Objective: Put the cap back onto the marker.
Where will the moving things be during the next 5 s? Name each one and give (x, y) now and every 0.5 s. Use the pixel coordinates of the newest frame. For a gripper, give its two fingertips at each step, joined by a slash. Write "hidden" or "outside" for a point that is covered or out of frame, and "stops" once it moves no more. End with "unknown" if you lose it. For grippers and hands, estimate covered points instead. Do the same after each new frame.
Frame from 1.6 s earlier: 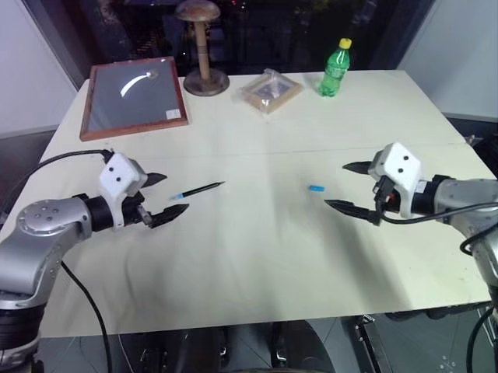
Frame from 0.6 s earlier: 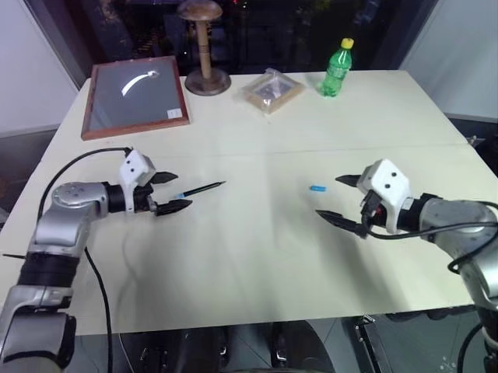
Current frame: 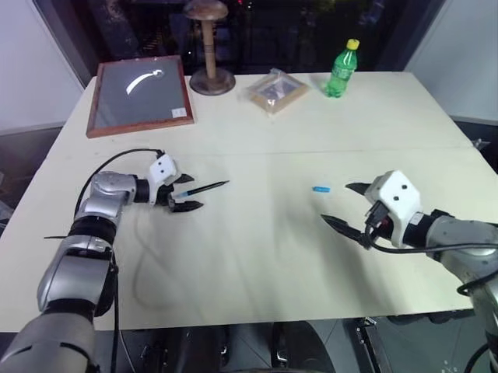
black marker: (202, 190) (202, 190) (203, 190) (206, 188) (203, 191) (200, 191) (200, 189) (204, 187) (226, 183) (229, 179) (233, 178)
blue marker cap: (321, 189) (321, 189) (321, 189) (319, 188) (316, 187) (315, 187) (314, 186) (310, 184) (293, 177) (282, 177) (278, 176)
left gripper: (195, 180)/(204, 204) (198, 184)/(204, 199) (202, 189)/(204, 194) (204, 186)/(206, 192) (201, 188)/(203, 194) (198, 189)/(200, 195) (197, 186)/(200, 193) (202, 185)/(204, 192) (224, 180)/(225, 186) (227, 176)/(228, 182) (230, 176)/(231, 182)
right gripper: (345, 186)/(321, 214) (347, 185)/(323, 214) (350, 185)/(324, 214) (342, 174)/(324, 201) (326, 177)/(314, 200) (318, 180)/(309, 198) (313, 183)/(309, 192) (309, 181)/(306, 188) (290, 174)/(288, 180) (279, 173)/(277, 180) (275, 173)/(274, 180)

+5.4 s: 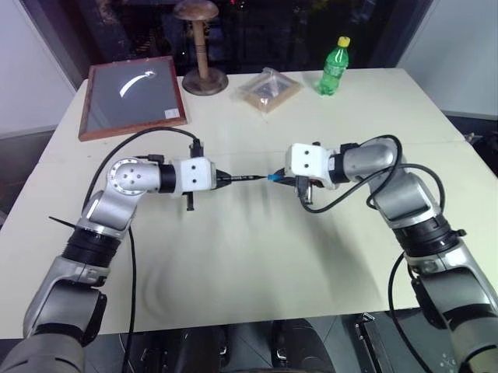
black marker: (233, 179) (236, 179) (235, 179) (231, 181) (229, 181) (227, 179) (228, 176) (229, 175) (229, 176) (211, 176) (175, 189)
blue marker cap: (276, 177) (272, 177) (267, 178) (261, 181) (257, 181) (254, 179) (255, 176) (255, 174) (253, 174) (234, 168) (192, 171)
left gripper: (231, 176)/(232, 182) (233, 176)/(234, 183) (231, 176)/(232, 182) (228, 178)/(228, 184) (226, 178)/(226, 184) (224, 176)/(224, 182) (225, 173)/(225, 179) (226, 172)/(227, 178) (227, 173)/(228, 179) (208, 175)/(211, 181) (170, 191)/(175, 196)
right gripper: (274, 174)/(272, 181) (270, 173)/(268, 181) (264, 174)/(262, 181) (260, 178)/(259, 185) (257, 177)/(256, 184) (254, 175)/(253, 182) (254, 173)/(254, 180) (254, 171)/(253, 179) (246, 167)/(247, 187) (253, 159)/(251, 195) (283, 163)/(269, 196)

